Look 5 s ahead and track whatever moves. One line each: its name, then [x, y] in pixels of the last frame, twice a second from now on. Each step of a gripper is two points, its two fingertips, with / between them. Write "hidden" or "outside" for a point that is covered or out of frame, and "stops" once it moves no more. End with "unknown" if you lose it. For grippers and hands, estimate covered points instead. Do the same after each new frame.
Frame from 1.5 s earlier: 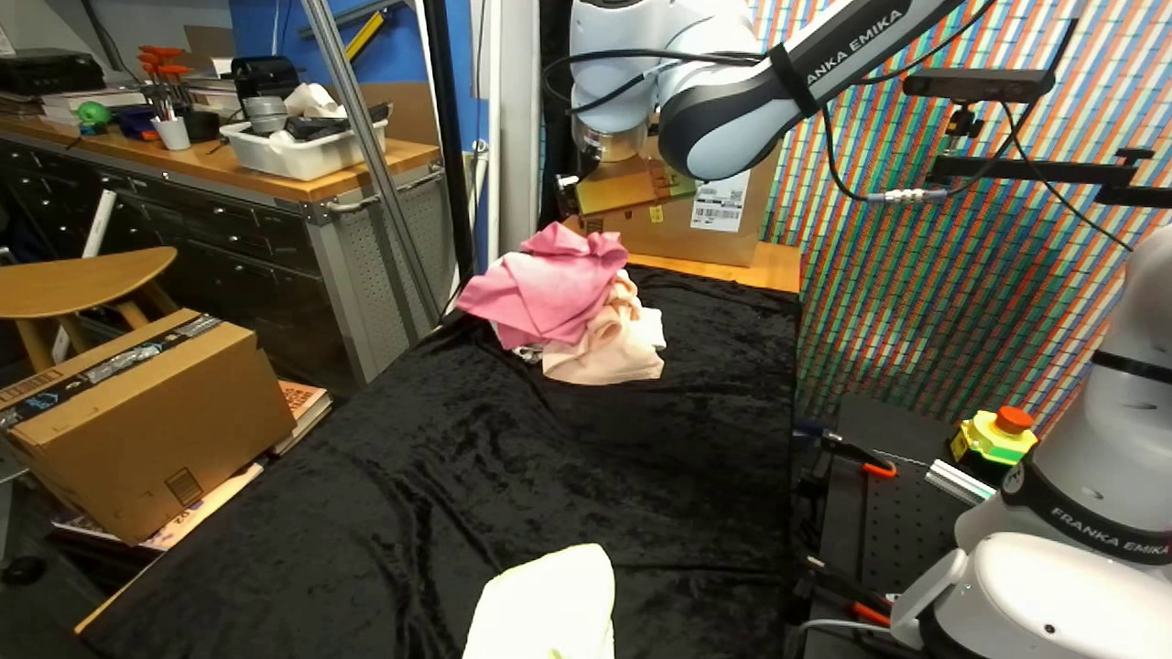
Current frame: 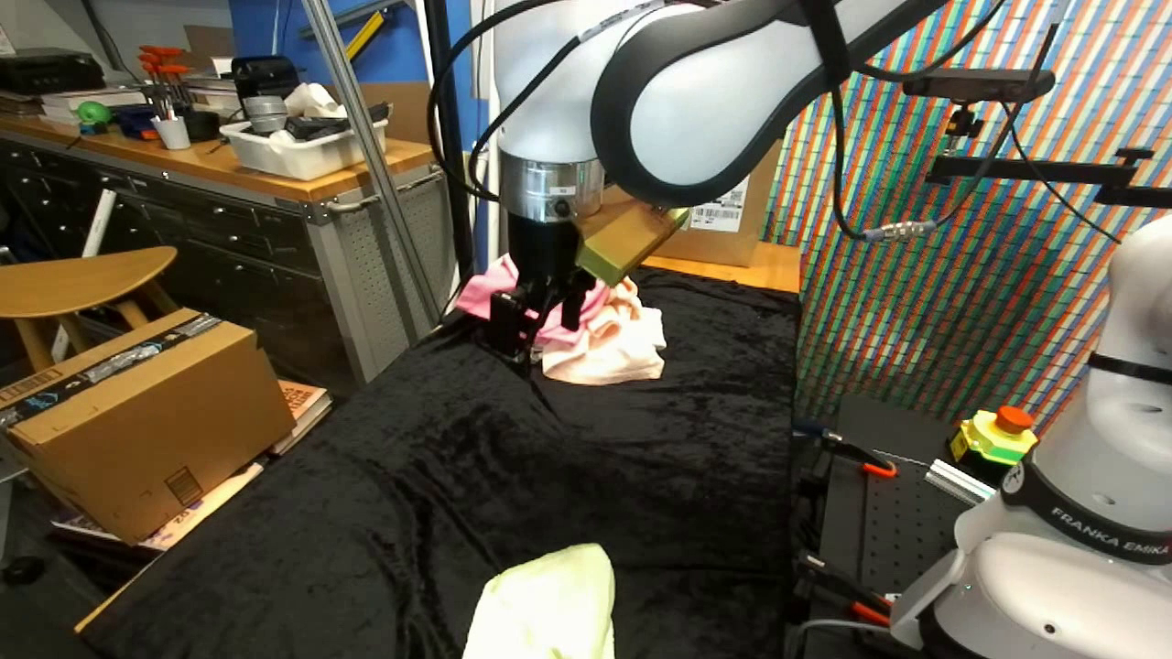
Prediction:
pale yellow-green towel: [544, 615] [544, 615] [544, 615] [544, 615] [544, 615] [544, 615] [544, 615] [544, 615] hidden hidden [535, 652]
gripper: [567, 328]/[523, 370] [597, 414]/[563, 473] [627, 484]/[603, 562] [621, 548]/[594, 643] [606, 601]/outside [621, 657]/outside outside outside outside outside outside

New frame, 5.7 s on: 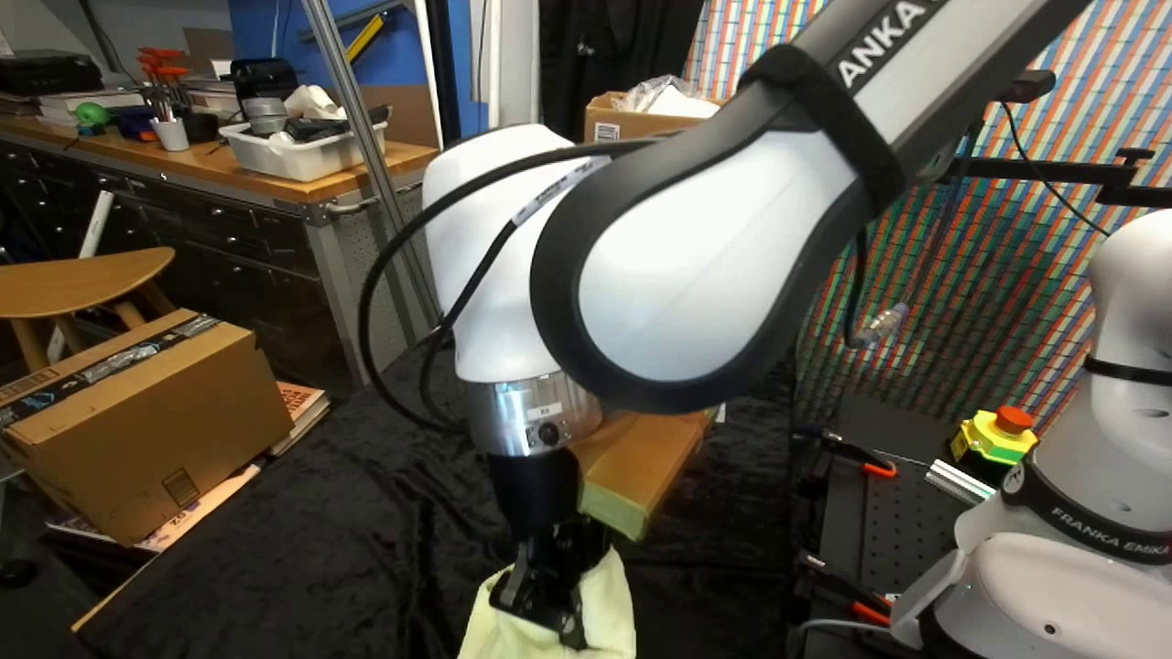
pale yellow-green towel: [553, 632] [545, 551] [513, 397] [503, 313] [507, 288] [516, 287] [526, 286] stops
gripper: [582, 630]/[576, 640] [572, 477]/[566, 483] [529, 325]/[522, 327] [515, 234]/[509, 235] [547, 196]/[542, 196] [564, 195]/[554, 196] [581, 183]/[543, 190] [594, 178]/[546, 187] [628, 167]/[588, 173] [682, 165]/[654, 169] [728, 176]/[710, 179]

